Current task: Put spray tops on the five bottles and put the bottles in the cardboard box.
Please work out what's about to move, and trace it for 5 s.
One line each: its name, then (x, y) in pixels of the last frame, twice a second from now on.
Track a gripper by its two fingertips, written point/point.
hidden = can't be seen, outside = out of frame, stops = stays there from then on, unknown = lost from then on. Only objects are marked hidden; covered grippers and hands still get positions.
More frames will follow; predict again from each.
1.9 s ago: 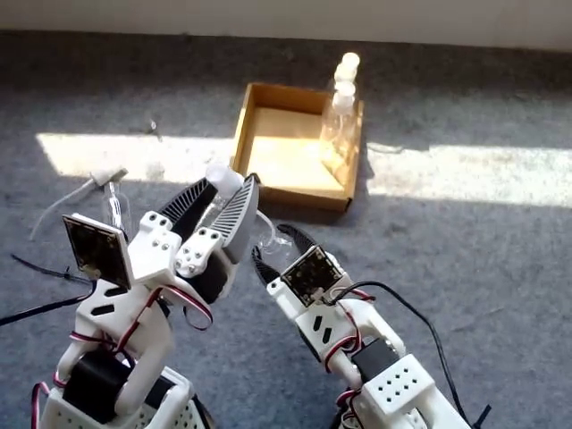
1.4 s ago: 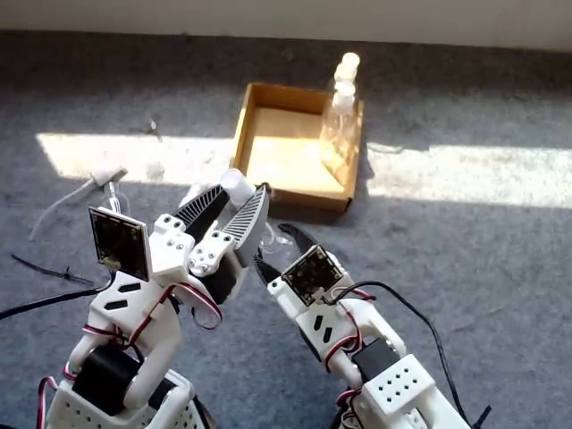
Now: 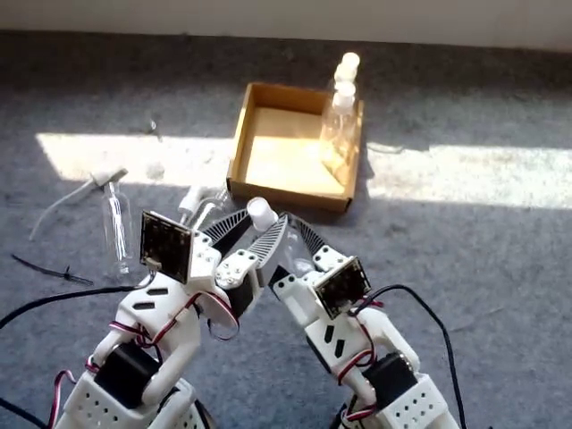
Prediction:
white spray top: (265, 218) (272, 223) (277, 226) (284, 223) (297, 207) (314, 161) (326, 129) (333, 115) (339, 102) (342, 107) (342, 118)
clear plastic bottle: (293, 251) (295, 251) (295, 249) (298, 245) (306, 231) (321, 191) (332, 161) (335, 147) (338, 133) (339, 139) (340, 149)
left gripper: (253, 209)/(286, 214) (260, 212)/(293, 221) (263, 213)/(303, 232) (250, 211)/(303, 241) (224, 206)/(281, 234) (205, 202)/(257, 219) (194, 199)/(243, 210) stops
right gripper: (264, 248)/(289, 216) (261, 239)/(288, 214) (258, 232)/(287, 211) (262, 228)/(293, 206) (276, 215)/(310, 194) (295, 175)/(330, 159) (308, 145)/(344, 134) (312, 131)/(349, 124) (317, 117)/(355, 115) (319, 122)/(356, 120) (320, 131)/(356, 129)

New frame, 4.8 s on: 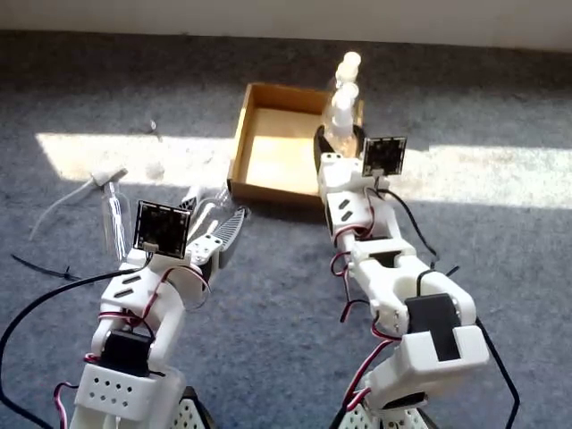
white spray top: (342, 113) (342, 125) (347, 129) (350, 127) (355, 138) (351, 140) stops
clear plastic bottle: (340, 145) (340, 155) (342, 159) (344, 158) (348, 164) (345, 167) stops
left gripper: (195, 198)/(245, 208) (195, 198)/(245, 208) (195, 198)/(245, 208) (195, 198)/(245, 208) (195, 198)/(245, 208) (195, 198)/(245, 208) (195, 198)/(245, 208) (195, 198)/(245, 208) (195, 198)/(245, 208) (195, 198)/(245, 208) (208, 193)/(258, 206)
right gripper: (320, 127)/(357, 125) (320, 136)/(356, 135) (323, 138)/(360, 137) (326, 136)/(363, 133) (330, 138)/(376, 134) (333, 130)/(401, 128) (337, 110)/(415, 111) (334, 113)/(417, 110) (296, 147)/(377, 140) (273, 185)/(327, 201) (264, 203)/(308, 225)

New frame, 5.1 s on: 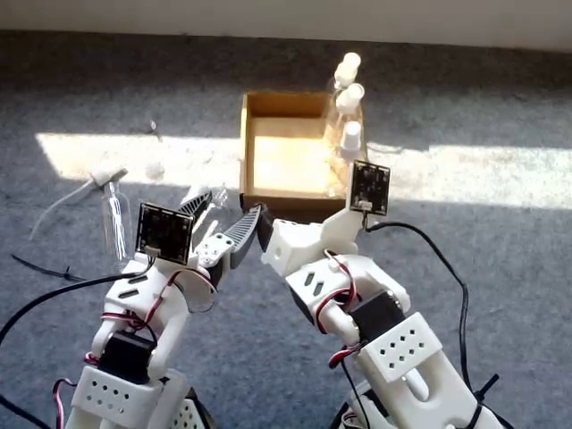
left gripper: (211, 192)/(262, 206) (218, 191)/(269, 207) (212, 189)/(264, 207) (209, 188)/(261, 204) (203, 188)/(255, 202) (179, 187)/(231, 196) (155, 186)/(207, 189) (143, 186)/(197, 186) (139, 187)/(195, 187) (121, 244)/(191, 235) (109, 248)/(189, 238)
right gripper: (263, 206)/(306, 228) (268, 207)/(308, 229) (256, 229)/(293, 241) (250, 236)/(287, 245) (252, 237)/(289, 246) (270, 231)/(306, 241) (287, 226)/(322, 236) (294, 223)/(329, 234) stops

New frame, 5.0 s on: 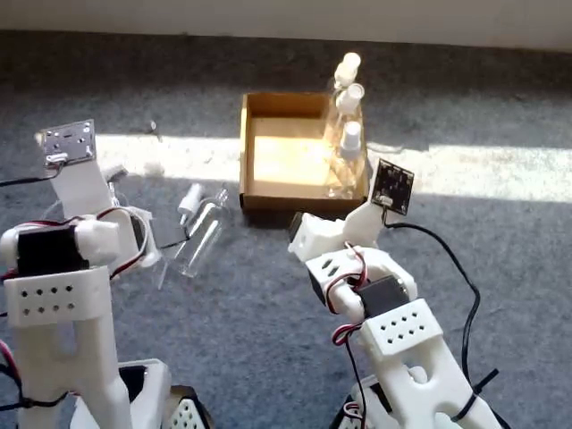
clear plastic bottle: (202, 233) (202, 233) (202, 233) (202, 236) (203, 242) (217, 258) (282, 268) hidden hidden hidden hidden
left gripper: (109, 248)/(189, 238) (59, 211)/(132, 201) (10, 234)/(32, 210) (0, 257)/(6, 229) (0, 273)/(2, 243) (0, 272)/(2, 243) (0, 262)/(21, 239) (92, 246)/(157, 252) (158, 251)/(228, 268) stops
right gripper: (294, 223)/(329, 234) (294, 234)/(332, 242) (230, 235)/(274, 240) (202, 231)/(243, 237) (192, 229)/(228, 236) (206, 240)/(238, 246) (257, 244)/(301, 245) (388, 253)/(432, 257) (444, 277)/(479, 282) (446, 285)/(478, 290) (445, 287)/(476, 294)

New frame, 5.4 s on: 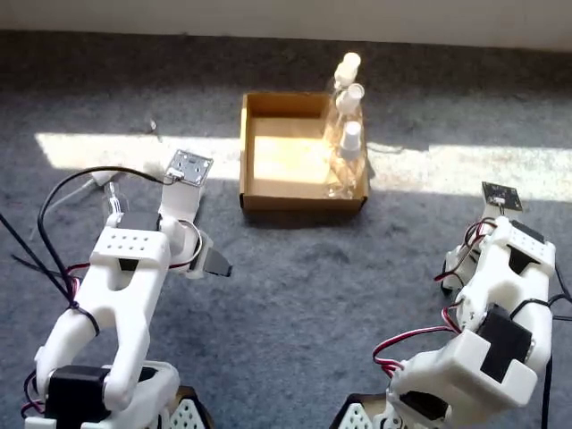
clear plastic bottle: hidden hidden hidden hidden hidden hidden (465, 288) (424, 243) hidden hidden hidden
left gripper: (161, 254)/(231, 271) (161, 254)/(231, 271) (161, 254)/(231, 272) (161, 256)/(231, 274) (161, 255)/(231, 273) (161, 254)/(230, 272) (160, 254)/(230, 271) (125, 191)/(188, 194) (172, 183)/(204, 196) (176, 189)/(198, 198) (151, 169)/(174, 176)
right gripper: (444, 288)/(475, 297) (444, 287)/(475, 296) (447, 282)/(477, 291) (455, 266)/(487, 275) (452, 271)/(483, 282) (446, 274)/(478, 286) (439, 273)/(471, 286) (381, 213)/(425, 212) (304, 262)/(334, 248) (299, 279)/(324, 259) (283, 269)/(308, 249)

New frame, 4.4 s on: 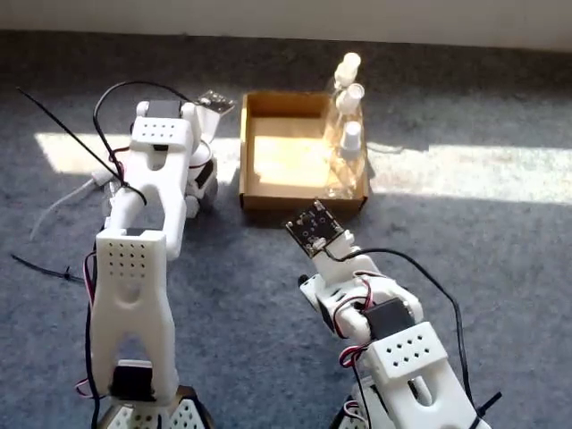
clear plastic bottle: hidden hidden hidden (278, 264) (281, 266) (282, 266) (277, 272) (277, 272) (285, 265) (292, 257) (296, 253)
white spray top: (186, 215) hidden hidden (174, 178) (193, 179) (215, 186) (202, 181) (224, 192) (257, 206) (273, 213) (281, 214)
left gripper: (181, 193)/(203, 202) (156, 173)/(179, 180) (145, 160)/(174, 166) (157, 155)/(192, 153) (175, 159)/(209, 155) (199, 166)/(232, 165) (183, 159)/(219, 158) (208, 173)/(240, 173) (244, 191)/(273, 194) (262, 199)/(290, 203) (270, 199)/(299, 206)
right gripper: (302, 281)/(327, 261) (286, 271)/(311, 251) (261, 265)/(287, 243) (248, 263)/(271, 238) (251, 263)/(273, 238) (254, 261)/(277, 236) (249, 268)/(272, 242) (249, 269)/(272, 242) (257, 263)/(281, 235) (265, 259)/(291, 229) (271, 255)/(299, 225)

